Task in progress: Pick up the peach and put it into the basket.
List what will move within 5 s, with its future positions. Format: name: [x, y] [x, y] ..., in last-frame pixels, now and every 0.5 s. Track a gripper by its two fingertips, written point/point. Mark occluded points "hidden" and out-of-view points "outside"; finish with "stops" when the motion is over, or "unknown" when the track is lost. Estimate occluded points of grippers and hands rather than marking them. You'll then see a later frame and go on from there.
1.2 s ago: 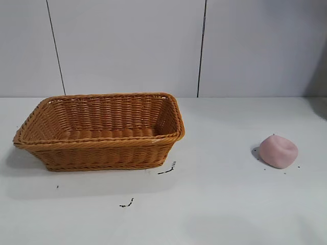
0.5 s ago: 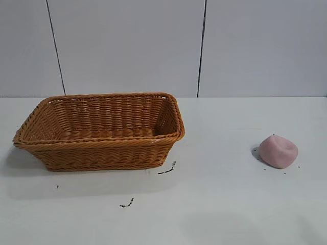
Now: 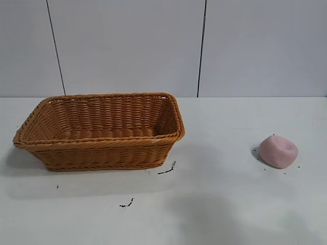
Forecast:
pink peach: [278, 152] [278, 152] [278, 152] [279, 151] [283, 129] [268, 72] [200, 85] [133, 98] [121, 115] [118, 133] [118, 133]
black robot gripper: outside [317, 98]/[326, 97] [269, 122]/[320, 121] [265, 151]/[304, 148] [280, 132]/[293, 126] [264, 76]/[277, 69] [197, 89]/[209, 82] [131, 103]/[140, 95] [124, 93]/[149, 84] [130, 80]/[172, 69] [224, 59]/[266, 54]

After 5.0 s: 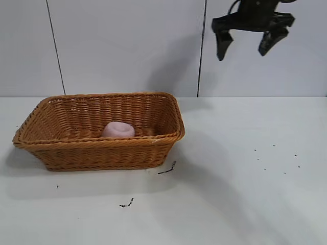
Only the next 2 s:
black robot gripper: [221, 60]/[263, 56] [261, 40]/[303, 37] [285, 28]/[326, 26] outside outside

